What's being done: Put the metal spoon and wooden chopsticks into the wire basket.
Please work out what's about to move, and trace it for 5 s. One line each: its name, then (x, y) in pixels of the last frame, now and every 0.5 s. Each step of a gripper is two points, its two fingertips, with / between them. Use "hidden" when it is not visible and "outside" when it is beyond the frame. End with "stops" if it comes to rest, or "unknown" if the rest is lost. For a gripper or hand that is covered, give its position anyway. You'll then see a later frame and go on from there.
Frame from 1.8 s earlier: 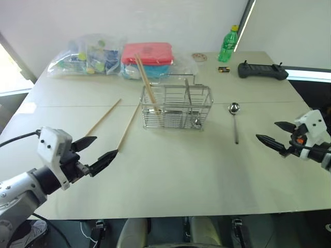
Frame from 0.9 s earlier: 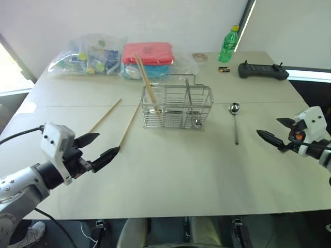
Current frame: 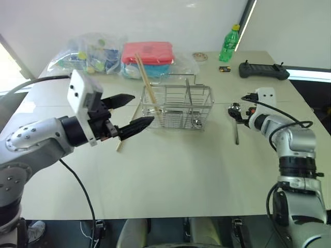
metal spoon: (235, 122) (232, 121) (230, 120) (229, 82) (227, 44) (207, 47) (186, 73) (189, 92) (192, 100) (195, 100) (195, 100)
left gripper: (136, 97)/(155, 117) (139, 98)/(158, 119) (142, 99)/(160, 120) (139, 97)/(157, 118) (137, 96)/(155, 116) (132, 93)/(151, 112) (129, 90)/(148, 110) (125, 88)/(145, 107) (101, 90)/(119, 106) (92, 99)/(108, 110) (99, 111)/(113, 121)
right gripper: (245, 100)/(229, 110) (240, 104)/(225, 111) (231, 110)/(224, 113) (229, 65)/(223, 67) (226, 20)/(222, 21) (207, 29)/(203, 30) (186, 56)/(182, 58) (217, 32)/(201, 47) (218, 64)/(207, 88) (215, 97)/(210, 122) (223, 96)/(216, 121)

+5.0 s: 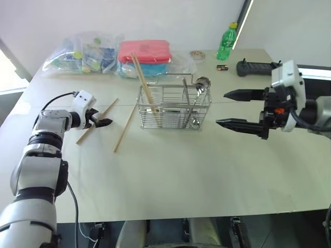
wooden chopstick: (97, 121) (100, 122) (97, 73) (109, 27) (138, 41) (149, 56) (155, 71) (160, 79) stops
left gripper: (99, 111)/(113, 121) (106, 116)/(108, 118) (98, 58)/(100, 60) (105, 1)/(108, 2) (137, 26)/(140, 26) (129, 31)/(139, 33) (111, 31)/(130, 34) (108, 60)/(130, 65) (122, 106)/(139, 113) (128, 109)/(138, 116) (131, 111)/(134, 113)
right gripper: (223, 96)/(216, 121) (225, 94)/(216, 120) (224, 93)/(214, 118) (222, 89)/(212, 113) (221, 91)/(210, 113) (220, 94)/(210, 115) (220, 97)/(210, 118) (220, 99)/(210, 120) (220, 102)/(209, 123) (221, 107)/(210, 128) (221, 109)/(210, 130)

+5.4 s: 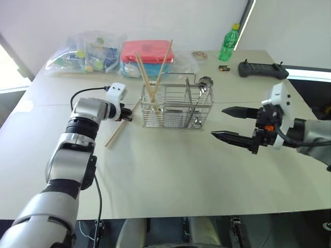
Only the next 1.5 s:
wooden chopstick: (124, 122) (103, 86) (126, 73) (160, 67)
left gripper: (129, 111)/(132, 112) (104, 72)/(107, 73) (124, 49)/(130, 50) (156, 32)/(166, 32)

